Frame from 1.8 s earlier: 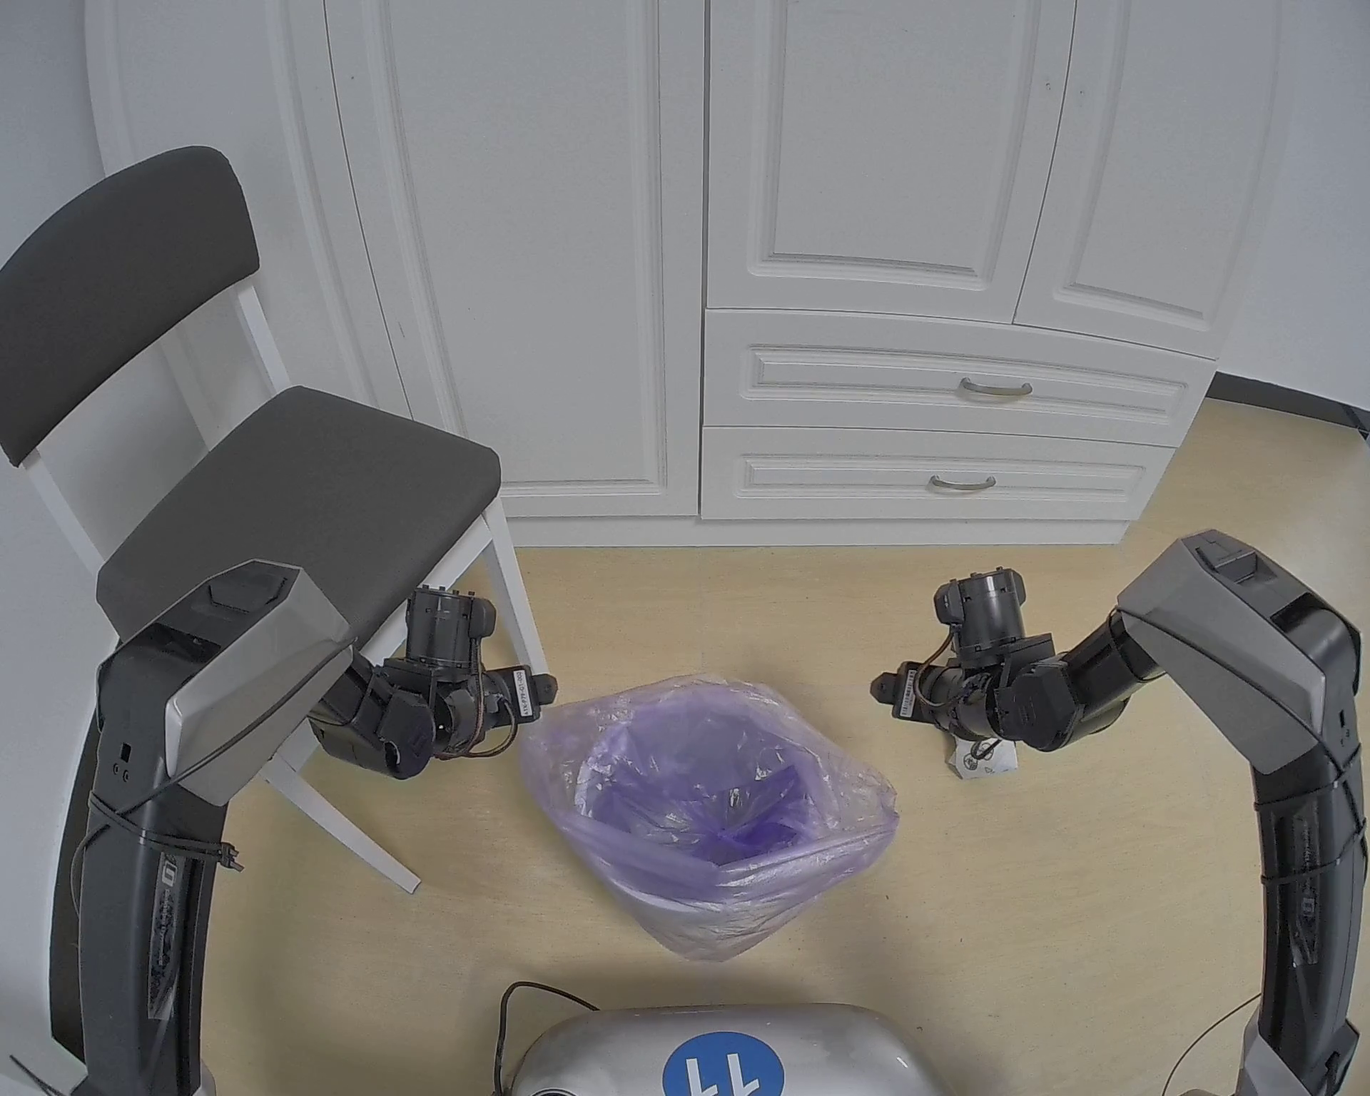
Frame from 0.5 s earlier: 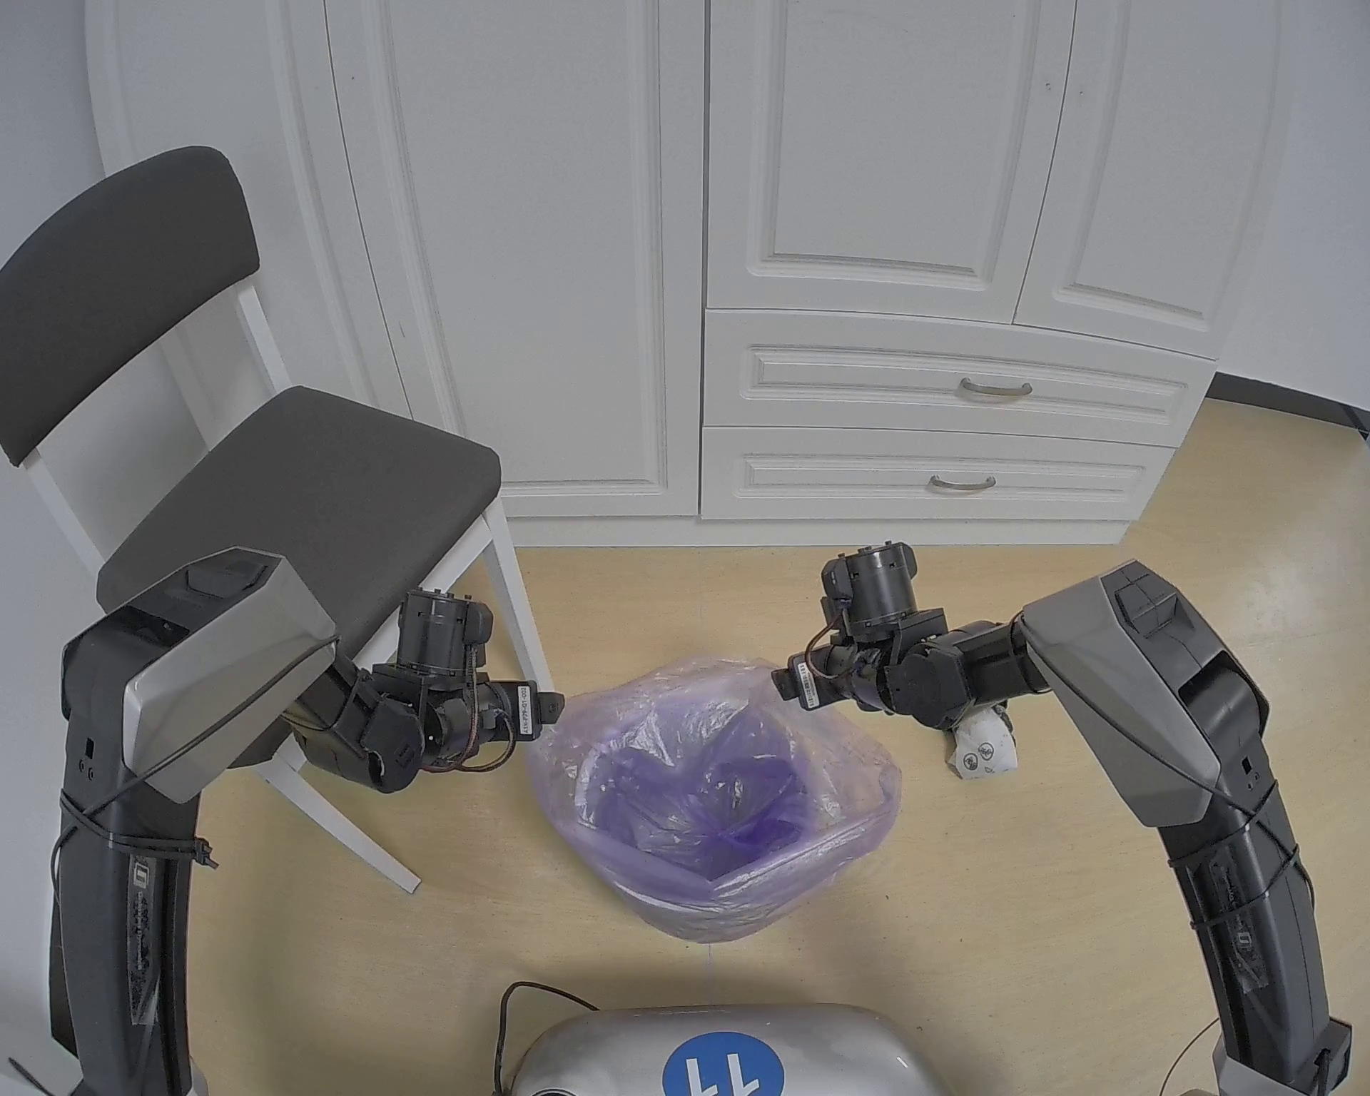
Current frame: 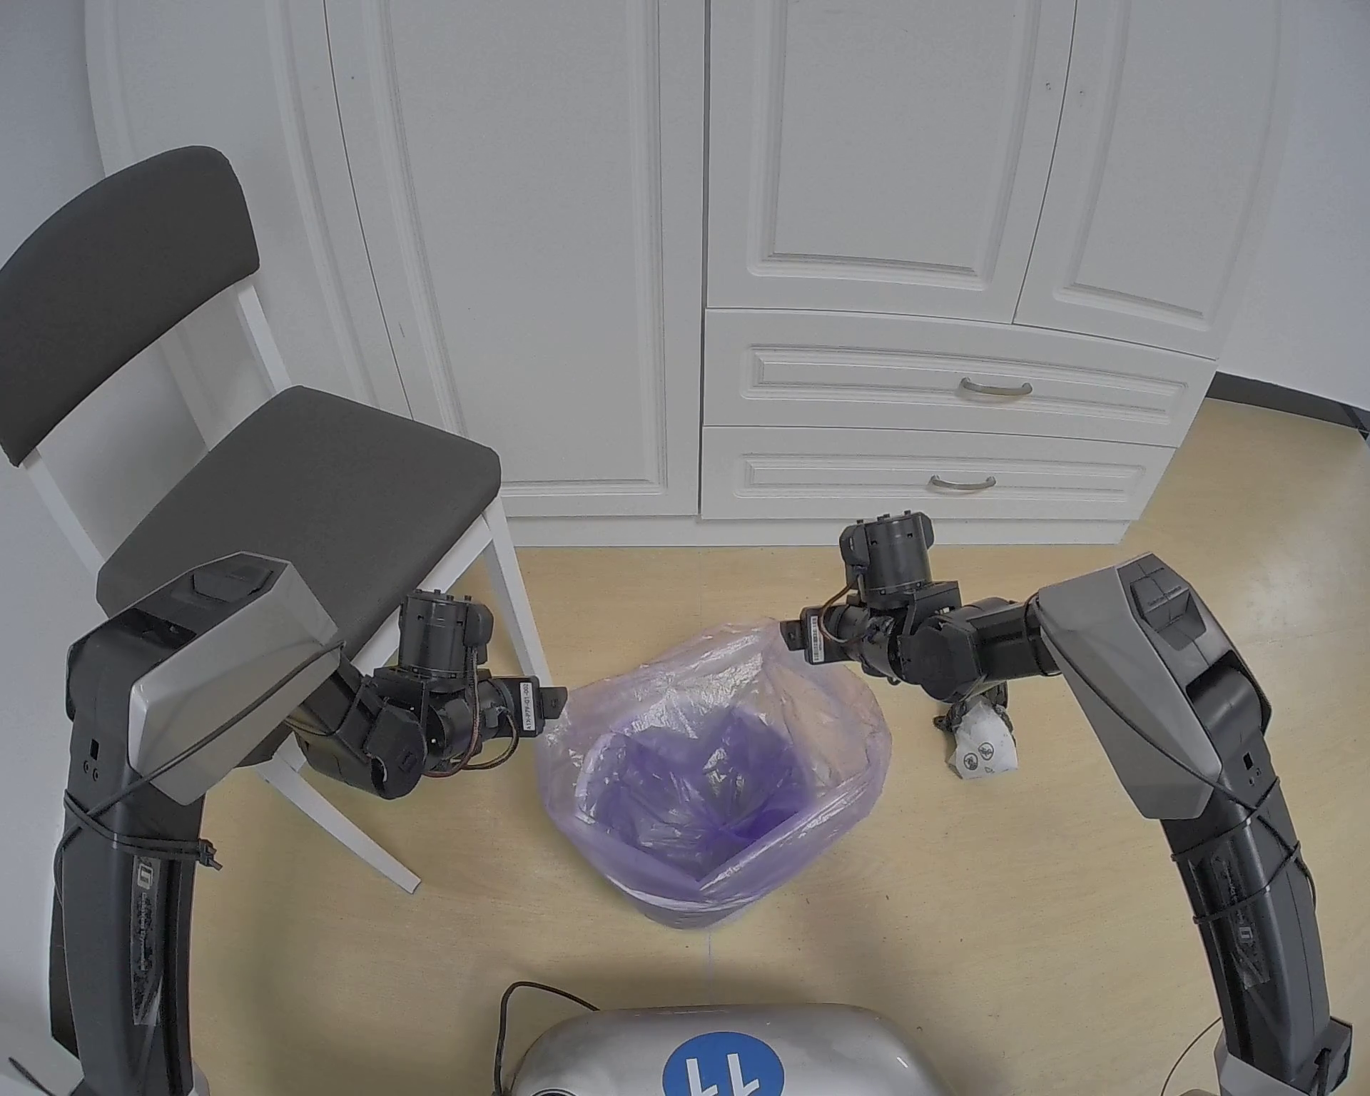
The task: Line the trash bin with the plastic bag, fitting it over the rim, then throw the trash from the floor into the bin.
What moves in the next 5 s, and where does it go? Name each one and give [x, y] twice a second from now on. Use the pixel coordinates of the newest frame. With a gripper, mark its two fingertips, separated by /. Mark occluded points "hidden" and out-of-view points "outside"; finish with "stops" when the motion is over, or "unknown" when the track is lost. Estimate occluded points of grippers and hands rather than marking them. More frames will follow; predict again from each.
purple plastic bag: [715, 775] [715, 781] [715, 786] [713, 798] [709, 803] [705, 810] [703, 811] [702, 806] [702, 798] stops
robot's left gripper: [472, 692]/[561, 691] [484, 705]/[572, 705] [484, 717]/[571, 718] [471, 731]/[554, 732] [471, 741]/[552, 742] [447, 769]/[530, 779] [449, 738]/[533, 747] [456, 715]/[546, 727] [456, 700]/[549, 714] [449, 684]/[546, 708] [443, 678]/[539, 702]
robot's right gripper: [789, 625]/[876, 614] [782, 671]/[873, 651] [833, 728]/[923, 714] [864, 782]/[945, 765] [859, 773]/[936, 754] [876, 811]/[946, 778] [886, 783]/[960, 753] [863, 756]/[944, 729] [793, 725]/[880, 708] [697, 752]/[774, 702] [663, 793]/[723, 738]

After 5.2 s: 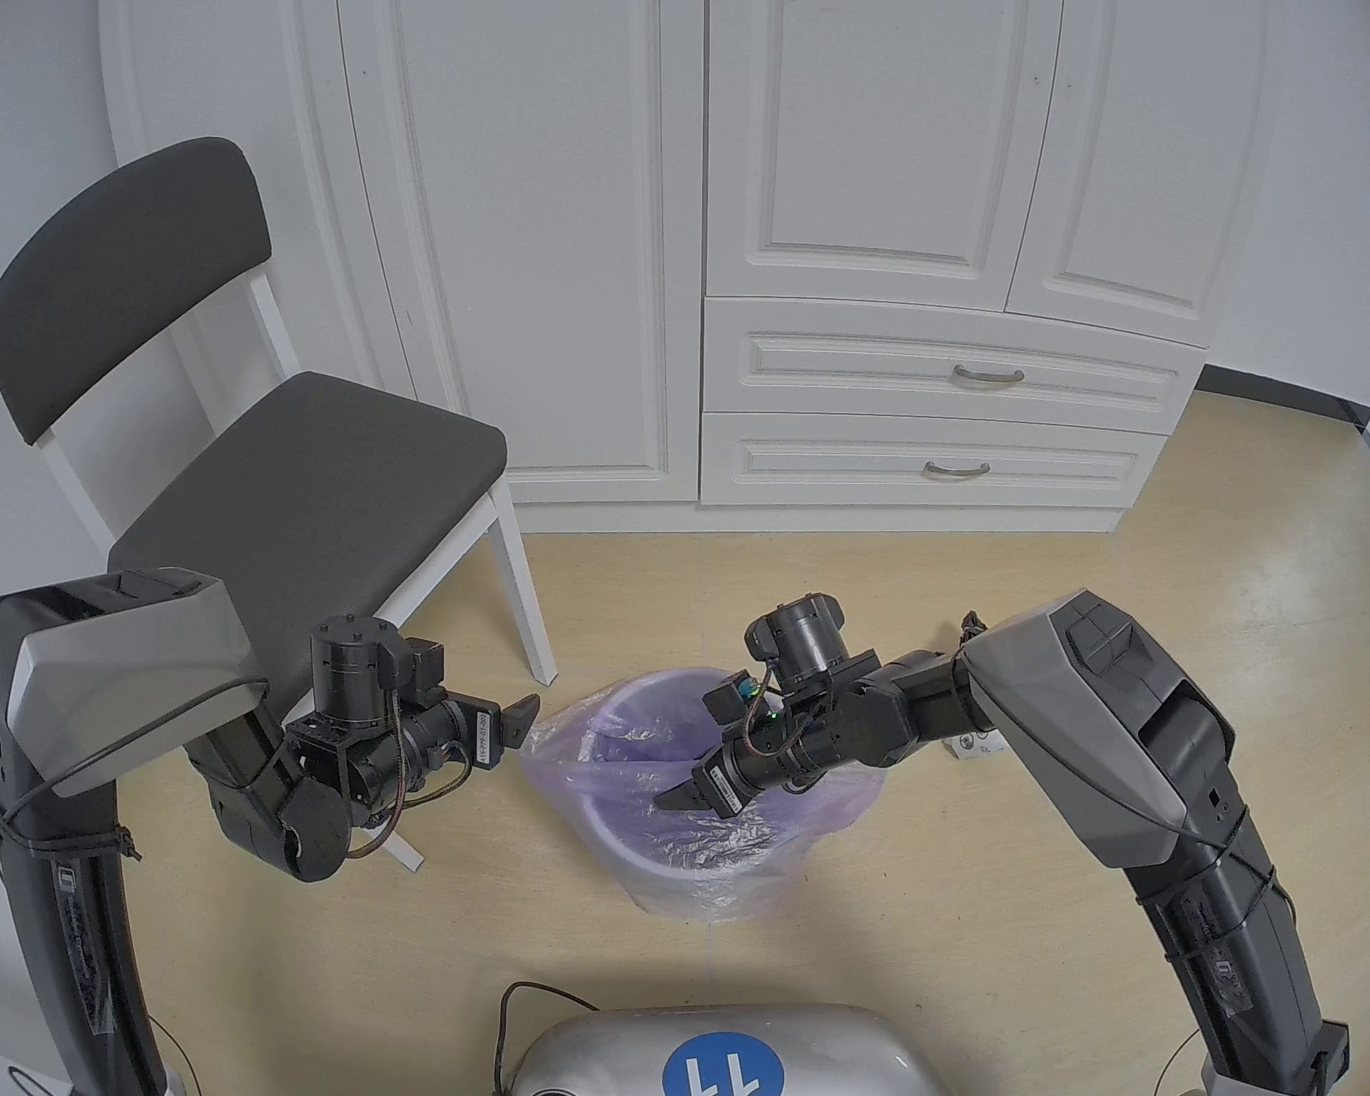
robot's left gripper: [438, 676]/[533, 698] [437, 676]/[532, 698] [461, 717]/[550, 741] [462, 738]/[549, 762] [454, 738]/[540, 760] [457, 743]/[542, 765] [462, 749]/[548, 774] [464, 751]/[550, 775] [465, 740]/[552, 765] [465, 731]/[553, 755] [460, 723]/[548, 746]
robot's right gripper: [660, 800]/[699, 763] [669, 835]/[672, 832] [680, 883]/[683, 880] [730, 895]/[732, 893] [767, 847]/[769, 844] [820, 868]/[822, 865] [835, 852]/[840, 845] [806, 875]/[858, 805] [790, 729]/[865, 679] [814, 743]/[889, 731] [802, 733]/[874, 727]

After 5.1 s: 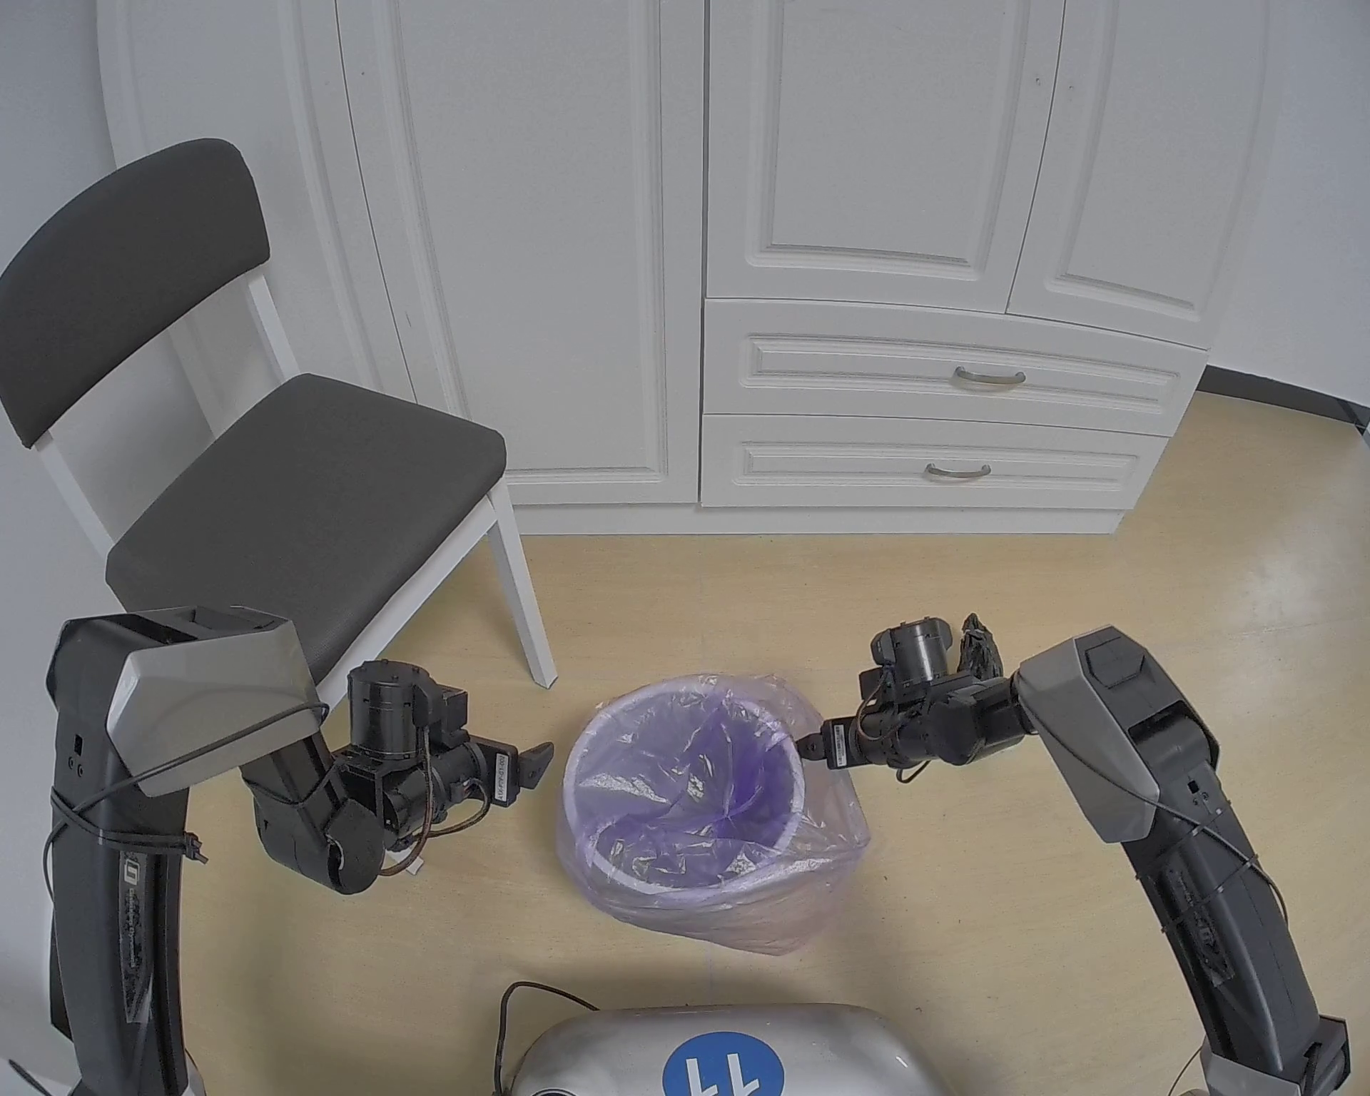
robot's left gripper: [460, 724]/[548, 746] [465, 734]/[552, 757] [466, 732]/[553, 755] [479, 742]/[564, 767] [527, 777]/[602, 808] [479, 771]/[558, 804] [464, 777]/[541, 807] [492, 788]/[564, 812] [502, 729]/[572, 746] [506, 722]/[575, 734] [500, 731]/[572, 747]
robot's right gripper: [795, 750]/[864, 740] [786, 741]/[856, 734] [853, 765]/[917, 724] [848, 747]/[914, 729] [843, 766]/[910, 758] [844, 767]/[912, 760] [844, 770]/[912, 762] [844, 769]/[912, 761] [844, 768]/[912, 761] [841, 761]/[909, 753] [829, 777]/[896, 769]

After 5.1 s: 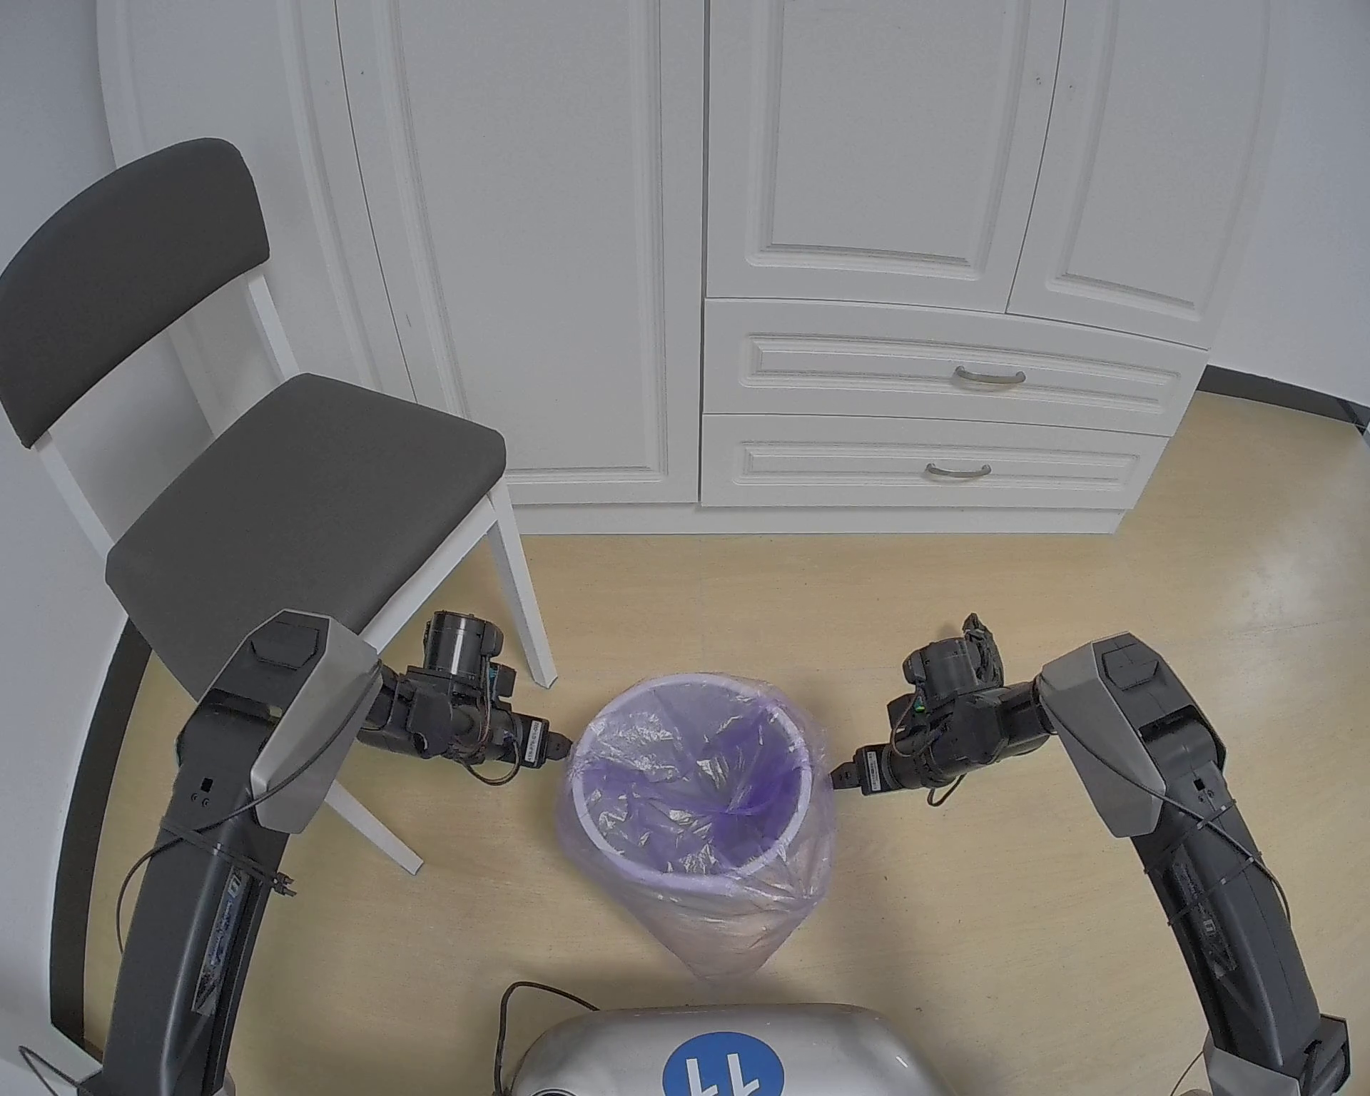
purple plastic bag: [698, 813] [698, 813] [698, 813] [705, 807] [713, 793] [717, 786] [716, 787] [714, 784] [701, 785] [689, 783] [689, 783]
robot's left gripper: [497, 730]/[570, 746] [470, 734]/[548, 753] [459, 747]/[544, 766] [441, 767]/[532, 780] [434, 766]/[531, 781] [443, 776]/[541, 792] [445, 790]/[542, 808] stops
robot's right gripper: [827, 785]/[892, 777] [833, 784]/[898, 776] [853, 852]/[912, 828] [797, 756]/[866, 741] [753, 707]/[824, 702] [743, 677]/[815, 672] [828, 732]/[904, 711] [860, 773]/[932, 743] [814, 764]/[880, 732] [794, 658]/[863, 662] [845, 666]/[917, 662]

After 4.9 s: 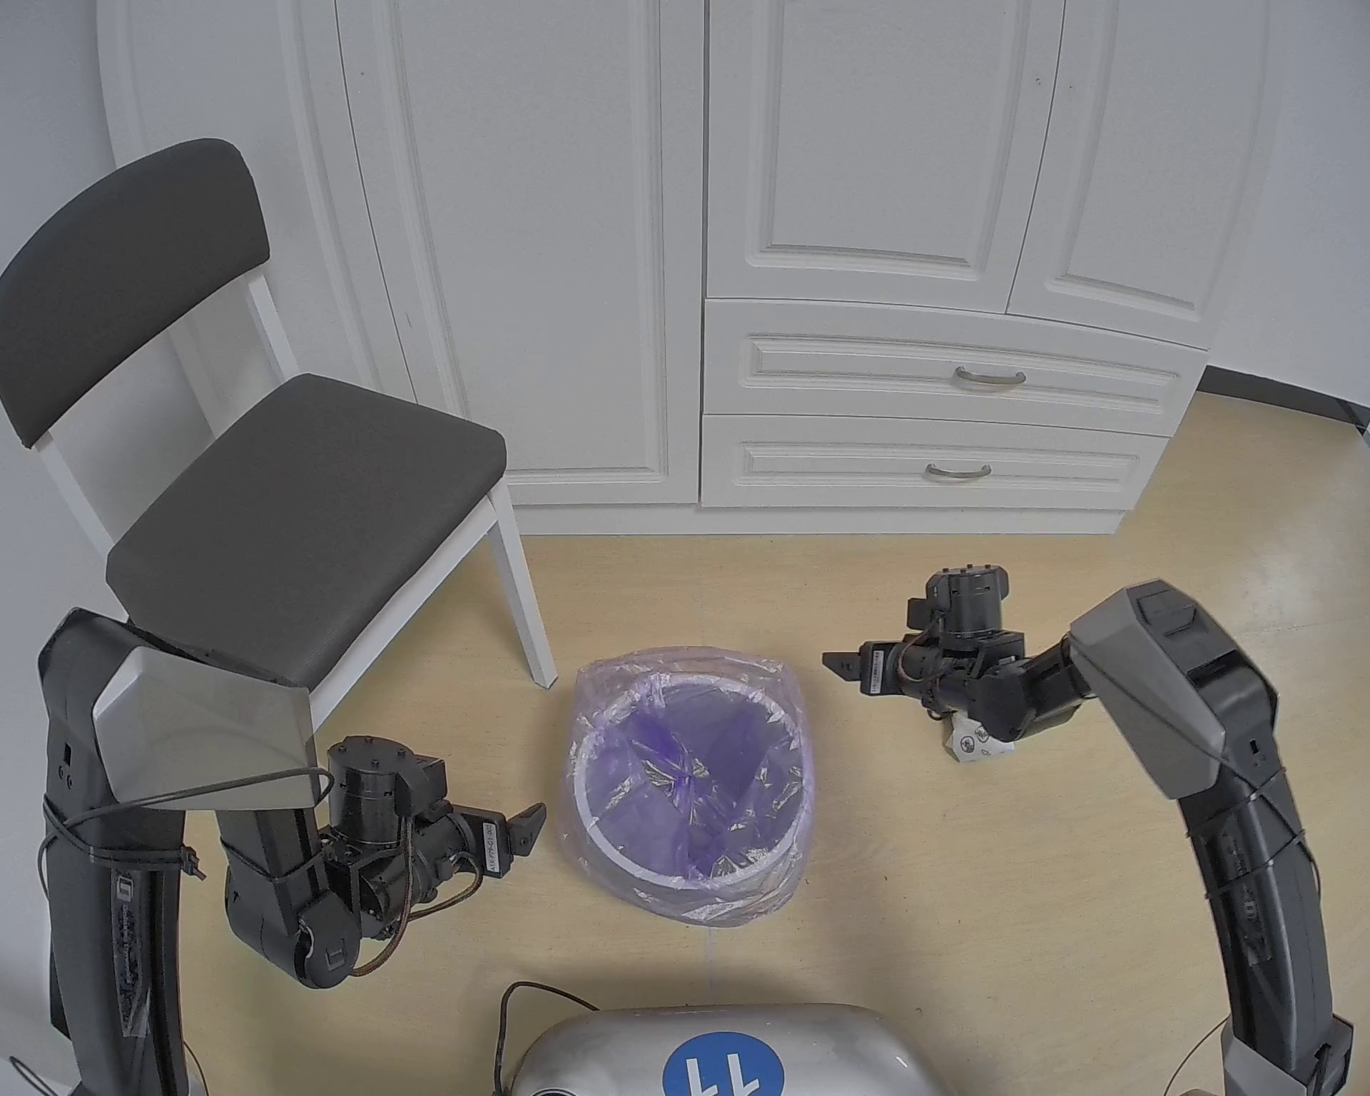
robot's left gripper: [445, 792]/[539, 808] [446, 788]/[542, 804] [446, 785]/[541, 801] [443, 781]/[538, 797] [443, 782]/[538, 797] [443, 782]/[538, 797] [449, 782]/[543, 796] [520, 763]/[615, 781] [581, 713]/[680, 738] [550, 701]/[633, 747] [572, 713]/[652, 753]
robot's right gripper: [831, 658]/[903, 656] [814, 739]/[894, 715] [794, 763]/[872, 739] [832, 736]/[908, 718] [833, 738]/[909, 721] [817, 755]/[889, 741] [813, 772]/[883, 760] [836, 760]/[907, 752] stops

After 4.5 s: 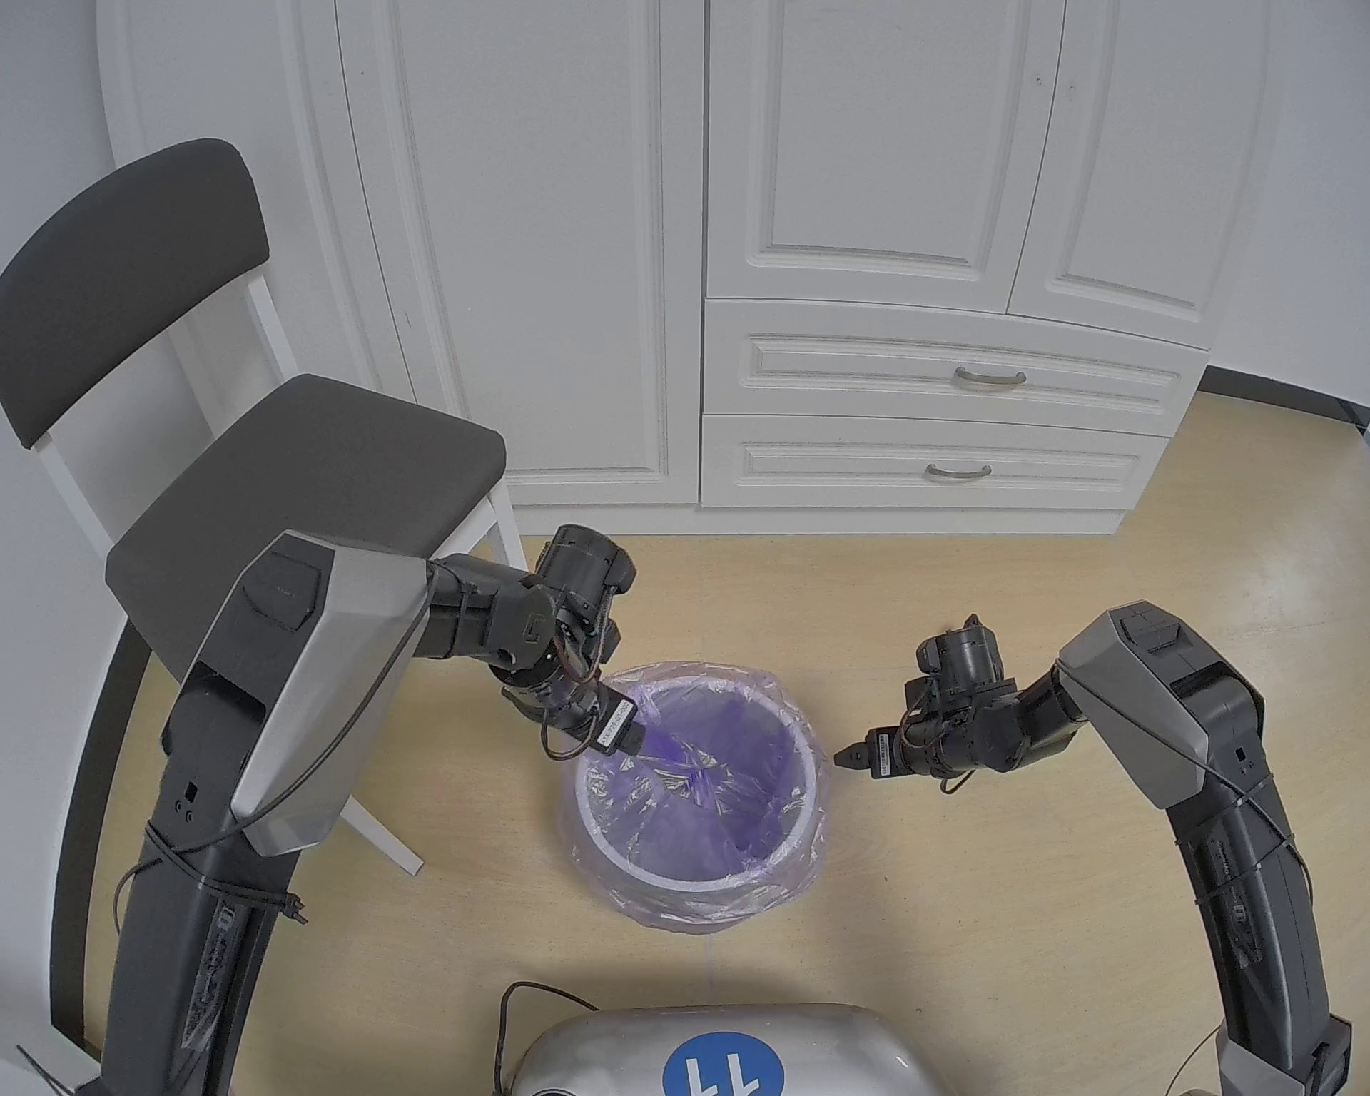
robot's left gripper: [550, 701]/[633, 747] [572, 713]/[652, 753] [584, 720]/[664, 756] [569, 728]/[645, 771] [512, 700]/[592, 742] [483, 709]/[564, 750] [484, 749]/[566, 782] [504, 755]/[586, 780] [478, 772]/[567, 797] [464, 743]/[563, 764] [436, 708]/[539, 727]
robot's right gripper: [840, 760]/[911, 752] [840, 759]/[911, 751] [839, 760]/[909, 751] [838, 760]/[908, 750] [838, 759]/[908, 750] [838, 759]/[908, 750] [856, 742]/[926, 731] [842, 690]/[917, 677] [711, 700]/[770, 680] [693, 770]/[698, 767] [698, 826]/[702, 824]

